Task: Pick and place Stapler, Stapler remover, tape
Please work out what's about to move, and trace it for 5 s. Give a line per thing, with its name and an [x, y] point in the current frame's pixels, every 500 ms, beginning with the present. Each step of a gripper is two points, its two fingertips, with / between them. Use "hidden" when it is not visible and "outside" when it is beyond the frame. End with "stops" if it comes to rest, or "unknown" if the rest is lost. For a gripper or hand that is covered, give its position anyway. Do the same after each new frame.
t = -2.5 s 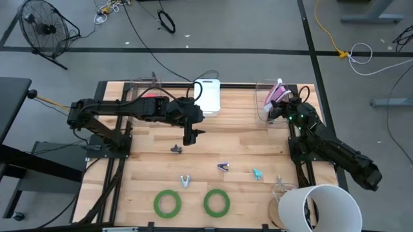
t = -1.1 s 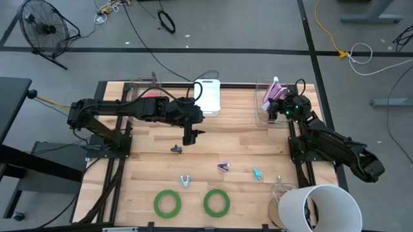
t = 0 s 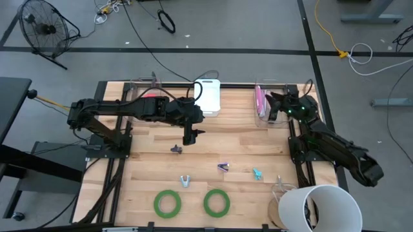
robot's right gripper: [265, 95]/[270, 93] [256, 120]/[254, 114] [249, 144]/[249, 137] [254, 166]/[256, 158] [255, 176]/[259, 169] [255, 178]/[260, 172] [256, 177]/[260, 171] [255, 177]/[260, 170] [255, 177]/[260, 170] [254, 177]/[259, 171] [255, 176]/[257, 174]

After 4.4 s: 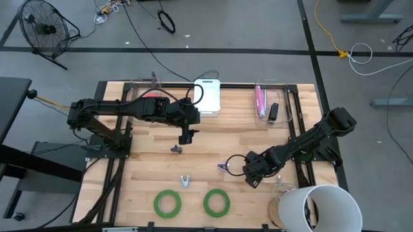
robot's left gripper: [199, 118]/[199, 131] [199, 118]/[199, 131] [199, 118]/[199, 131] [199, 118]/[199, 131] [198, 118]/[199, 132] [197, 119]/[198, 132] [198, 118]/[199, 132] [194, 119]/[195, 133] [194, 119]/[195, 133] [193, 120]/[194, 133] [183, 122]/[185, 135]
robot's right gripper: [254, 177]/[259, 170] [255, 177]/[258, 173] [256, 177]/[257, 175] [248, 161]/[249, 158] [231, 123]/[232, 120] [219, 89]/[220, 86] [204, 82]/[206, 80] [209, 83]/[210, 81] [207, 89]/[211, 85] [205, 92]/[211, 86] [204, 115]/[207, 109]

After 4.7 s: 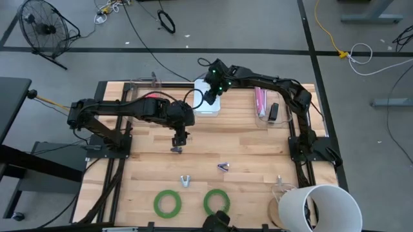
robot's left gripper: [189, 121]/[189, 134] [182, 122]/[184, 135] [180, 126]/[182, 139] [183, 120]/[185, 133] stops
robot's right gripper: [203, 100]/[208, 94] [207, 131]/[209, 124] [220, 168]/[220, 160] [222, 185]/[221, 176] [225, 171]/[226, 162] [226, 167]/[227, 160] [227, 166]/[227, 164] [229, 160]/[229, 159] [229, 149]/[229, 148] [226, 136]/[226, 135] [215, 110]/[216, 108]

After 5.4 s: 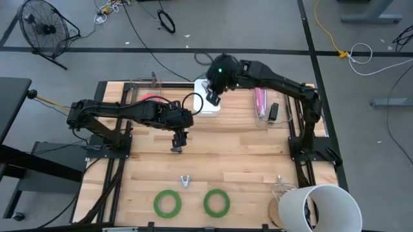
purple staple remover: [206, 84] [208, 76] [210, 80] [210, 86] [210, 91] [204, 94] [197, 99] stops
robot's left gripper: [186, 119]/[188, 132] [187, 119]/[189, 132] [190, 119]/[192, 132] [190, 119]/[192, 132] [190, 119]/[192, 132] [190, 119]/[192, 132] [190, 119]/[192, 132] [190, 119]/[192, 132] [190, 118]/[193, 132] [191, 120]/[193, 134] [181, 135]/[183, 148]
robot's right gripper: [209, 87]/[209, 86] [211, 79]/[211, 78] [213, 83]/[214, 82] [211, 91]/[212, 91] [210, 94]/[211, 93] [206, 94]/[208, 91] [204, 94]/[207, 90] [211, 99]/[212, 94] [225, 143]/[223, 136] [229, 156]/[228, 149] [230, 156]/[229, 149]

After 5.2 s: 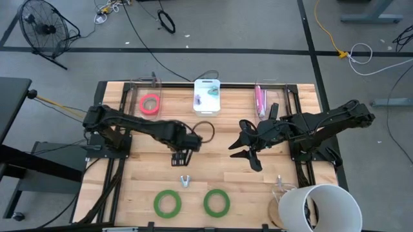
robot's left gripper: [183, 141]/[183, 154] [177, 141]/[177, 153] [178, 142]/[178, 153] [179, 146]/[179, 153] [181, 146]/[181, 151] [198, 124]/[198, 129] [208, 87]/[210, 92] [207, 87]/[210, 91] [207, 88]/[211, 93] [206, 87]/[211, 93] [205, 95]/[208, 101]

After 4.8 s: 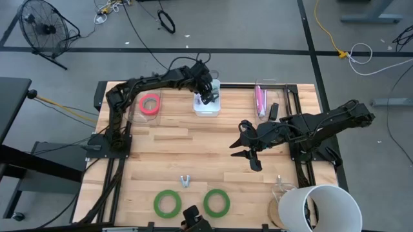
robot's left gripper: [207, 89]/[211, 95] [198, 108]/[201, 115] [194, 138]/[194, 146] [185, 159]/[184, 169] [184, 175]/[182, 184] [186, 182]/[184, 189] [187, 183]/[186, 191] [187, 184]/[186, 191] [188, 183]/[187, 190] [188, 177]/[187, 185] [188, 181]/[187, 189]

